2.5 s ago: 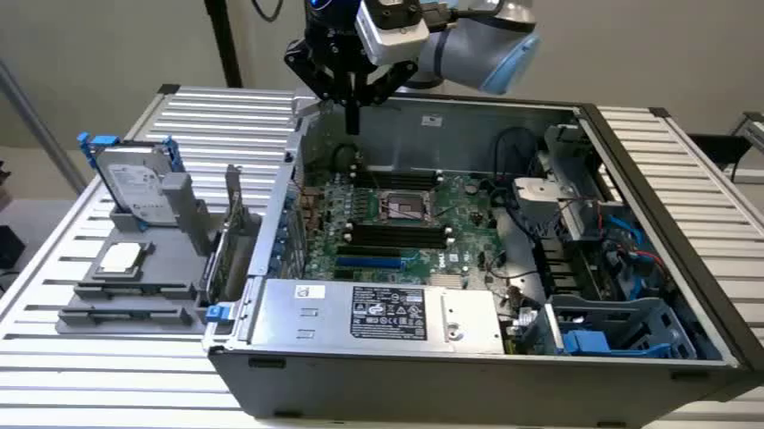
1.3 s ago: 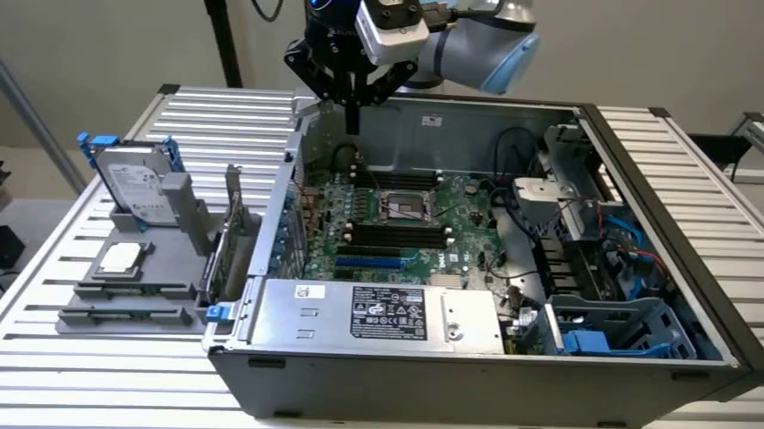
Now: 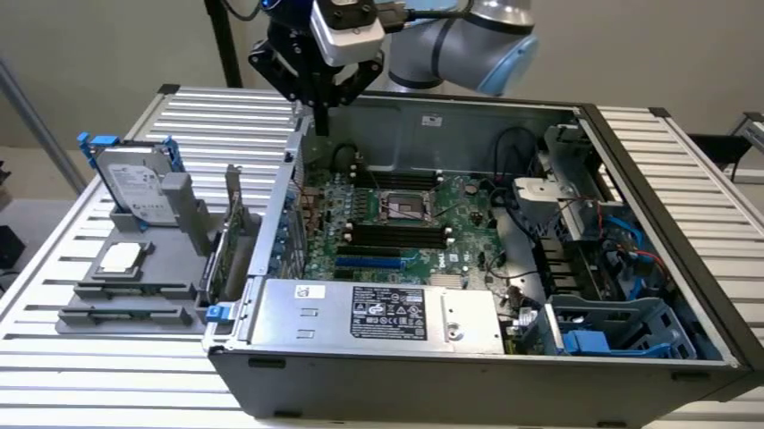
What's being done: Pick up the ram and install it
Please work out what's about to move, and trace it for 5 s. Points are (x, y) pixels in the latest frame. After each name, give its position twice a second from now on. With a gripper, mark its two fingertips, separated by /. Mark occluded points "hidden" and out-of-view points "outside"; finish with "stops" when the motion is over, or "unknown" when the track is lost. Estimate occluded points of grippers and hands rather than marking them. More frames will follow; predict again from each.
gripper: (327, 129)/(326, 129) (308, 129)/(308, 129) (292, 129)/(291, 129) (275, 129)/(275, 129) (257, 130)/(256, 130) (239, 131)/(238, 130) (220, 132)/(219, 131) (203, 133)/(203, 133) (193, 135)/(192, 135) (184, 139)/(183, 139) (175, 144)/(175, 144)

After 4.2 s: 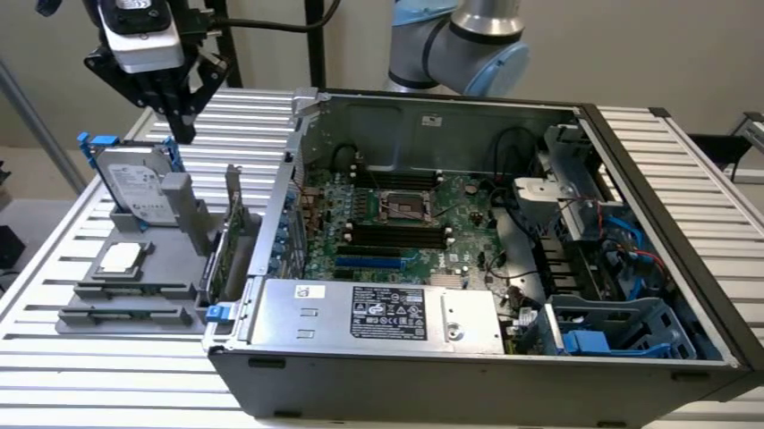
gripper: (189, 137)/(189, 137) (181, 141)/(180, 141) (172, 146)/(171, 146) (163, 150)/(163, 150) (155, 154)/(154, 154) (145, 159)/(145, 159) (135, 163)/(135, 163) (125, 167)/(124, 167) (114, 170)/(113, 170) (103, 174)/(102, 174) (92, 178)/(92, 178)

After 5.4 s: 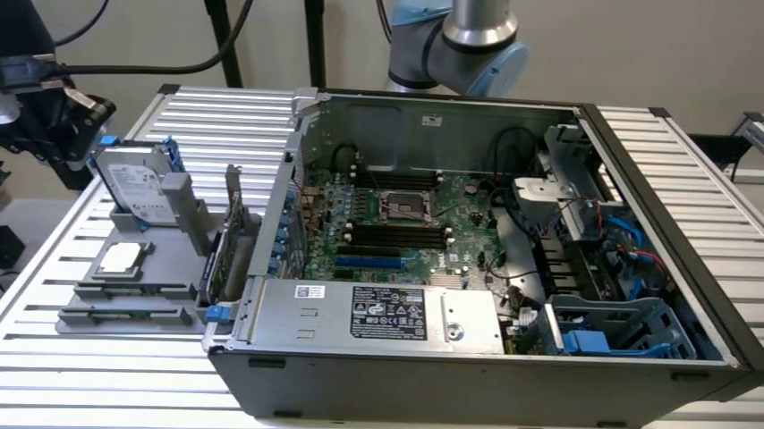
gripper: (84, 181)/(84, 181) (76, 186)/(76, 186) (72, 191)/(72, 191) stops

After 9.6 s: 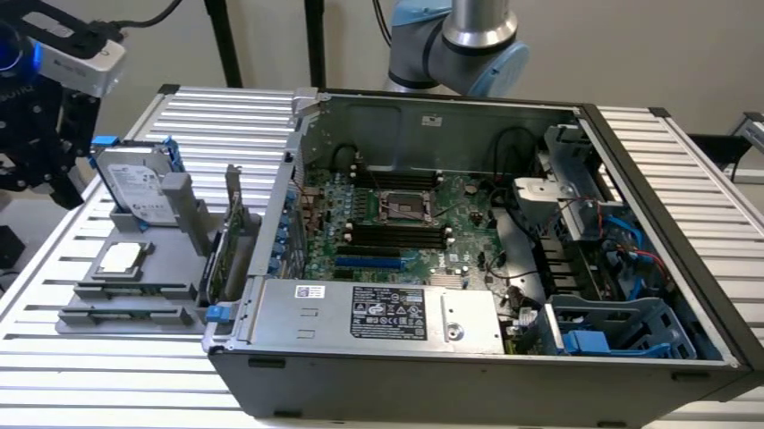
gripper: (73, 200)/(72, 200) (73, 200)/(72, 201) (73, 201)/(73, 201) (74, 201)/(73, 202) (74, 202)/(74, 202) (75, 203)/(74, 203) (73, 202)/(73, 202) (65, 202)/(65, 202) (65, 202)/(64, 203) (70, 197)/(59, 212) (73, 201)/(59, 221)

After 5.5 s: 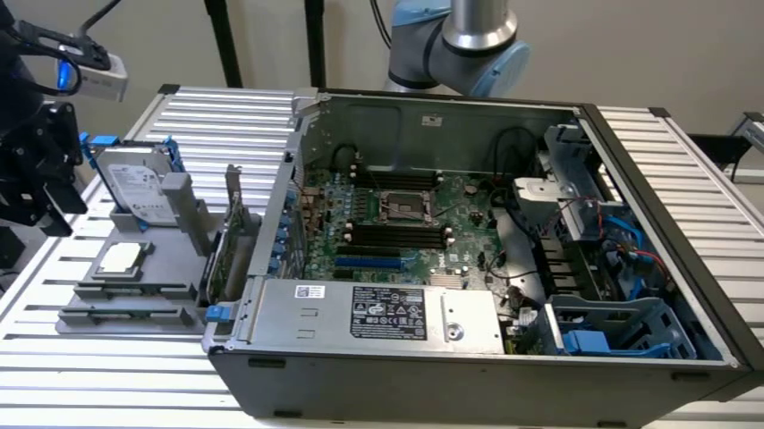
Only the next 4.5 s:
gripper: (76, 209)/(62, 230) (79, 217)/(65, 238) (81, 225)/(68, 246) (84, 234)/(71, 255) (88, 240)/(75, 261) (91, 246)/(79, 267) (95, 252)/(83, 274) (99, 258)/(87, 279) (103, 263)/(92, 285) (106, 269)/(96, 290)

